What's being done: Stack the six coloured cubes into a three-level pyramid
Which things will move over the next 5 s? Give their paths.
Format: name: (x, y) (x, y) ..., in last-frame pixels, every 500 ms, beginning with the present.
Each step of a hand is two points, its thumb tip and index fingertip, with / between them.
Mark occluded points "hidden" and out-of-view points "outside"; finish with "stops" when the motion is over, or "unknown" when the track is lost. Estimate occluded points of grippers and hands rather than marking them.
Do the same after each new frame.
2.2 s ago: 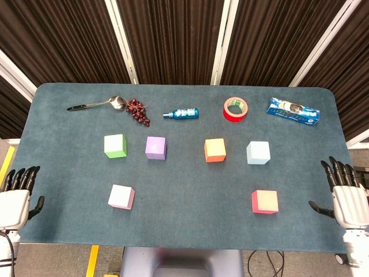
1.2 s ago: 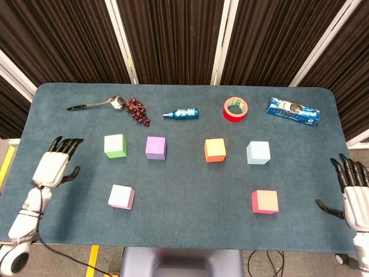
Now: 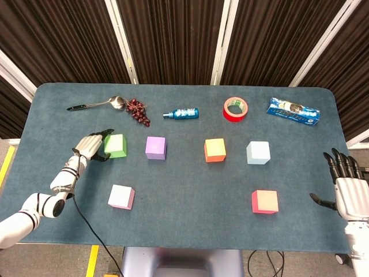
green cube: (115, 146) (124, 145) (135, 146) (138, 148) (138, 148) (143, 147) (147, 146) stops
purple cube: (156, 148) (156, 148) (156, 148) (156, 148) (157, 148) (161, 148) (166, 147) stops
left robot hand: (110, 154)/(113, 130) (119, 153)/(123, 133) (130, 154)/(135, 134) (133, 155)/(138, 135) (134, 155)/(139, 136) (138, 155)/(143, 135) (143, 153)/(148, 134) (144, 153)/(151, 132) (142, 154)/(149, 131) (125, 154)/(130, 127) (110, 162)/(116, 134)
right robot hand: (311, 194)/(324, 153) (312, 196)/(327, 154) (315, 197)/(332, 156) (316, 198)/(333, 157) (317, 198)/(334, 158) (319, 199)/(337, 159) (322, 200)/(340, 160) (323, 201)/(342, 160) (321, 201)/(340, 160) (303, 193)/(312, 151) (266, 178)/(267, 142)

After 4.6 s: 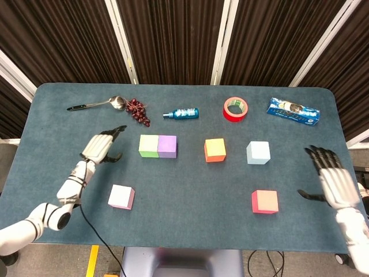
orange cube: (215, 150) (215, 150) (215, 150) (212, 150) (199, 148) (191, 147) (187, 147) stops
left robot hand: (121, 154)/(126, 126) (108, 163)/(113, 136) (99, 171)/(104, 145) (98, 173)/(104, 146) (95, 175)/(100, 148) stops
right robot hand: (299, 191)/(306, 149) (258, 175)/(257, 140) (224, 162)/(217, 133) (217, 159)/(213, 136) (204, 157)/(202, 135) (195, 155)/(195, 134) (191, 155)/(191, 133) stops

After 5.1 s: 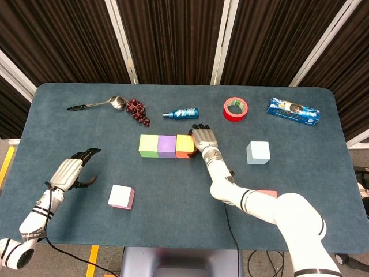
pink cube: (122, 197) (122, 197) (122, 197) (122, 197) (122, 197) (122, 197) (122, 197) (123, 196) (124, 173) (134, 143) (146, 135)
left robot hand: (96, 177)/(100, 150) (95, 177)/(100, 150) (96, 177)/(100, 150) (98, 171)/(103, 147) (97, 165)/(104, 143) (96, 186)/(105, 160) (107, 203)/(120, 175) (118, 205)/(130, 182) (121, 184)/(129, 161) (132, 153)/(141, 129) (144, 143)/(152, 122)
right robot hand: (189, 155)/(189, 133) (187, 155)/(187, 134) (187, 156)/(186, 132) (192, 156)/(189, 128) (223, 153)/(221, 119) (262, 164)/(262, 127) (278, 174)/(280, 137) (283, 177)/(286, 141) (292, 175)/(298, 140) (303, 176)/(312, 139) (308, 177)/(318, 140)

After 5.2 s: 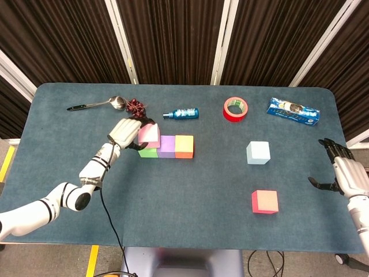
left robot hand: (147, 143)/(155, 123) (151, 146)/(159, 126) (153, 146)/(161, 127) (153, 146)/(161, 126) (153, 146)/(161, 126) (152, 146)/(162, 123) (151, 145)/(162, 121) (151, 148)/(162, 123) (143, 150)/(154, 121) (121, 152)/(127, 120) (101, 160)/(104, 128)
right robot hand: (309, 178)/(319, 140) (310, 178)/(320, 141) (311, 178)/(322, 141) (312, 178)/(323, 141) (313, 178)/(324, 141) (314, 177)/(326, 141) (314, 178)/(326, 141) (315, 178)/(327, 141) (312, 177)/(322, 141) (296, 170)/(302, 135) (276, 161)/(276, 132)

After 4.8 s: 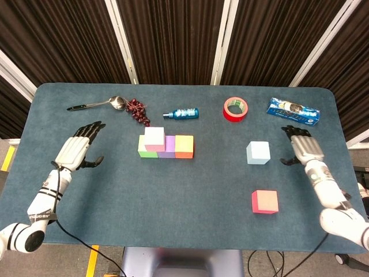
light blue cube: (258, 152) (258, 153) (240, 147) (208, 139) (185, 137) (178, 137) (176, 138) stops
left robot hand: (103, 157)/(105, 125) (99, 165)/(101, 133) (99, 171)/(104, 140) (100, 173)/(104, 143) (96, 173)/(99, 141) (94, 173)/(96, 141) (93, 174)/(95, 143) stops
right robot hand: (281, 160)/(282, 128) (268, 162)/(267, 138) (246, 156)/(244, 134) (214, 147)/(211, 124) (191, 145)/(189, 121) (184, 146)/(183, 122) (181, 147)/(181, 123) stops

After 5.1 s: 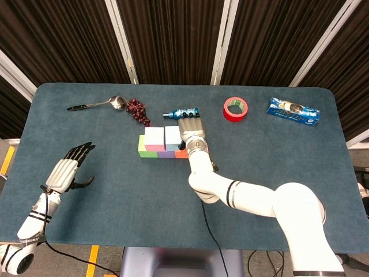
red cube: hidden hidden hidden (265, 201) hidden (265, 201) (265, 201) (265, 201) (261, 197) (233, 166) (189, 136)
left robot hand: (93, 177)/(95, 145) (93, 177)/(95, 146) (93, 177)/(95, 146) (93, 178)/(95, 146) (92, 177)/(93, 146) (87, 173)/(87, 142) (86, 173)/(84, 141) (88, 175)/(87, 143) stops
right robot hand: (179, 148)/(179, 124) (178, 148)/(178, 125) (178, 148)/(178, 125) (178, 150)/(179, 124) (181, 150)/(179, 120) (210, 159)/(208, 124) (252, 190)/(250, 155) (269, 213)/(265, 179) (262, 209)/(259, 181) (234, 178)/(229, 151) (189, 146)/(184, 119)

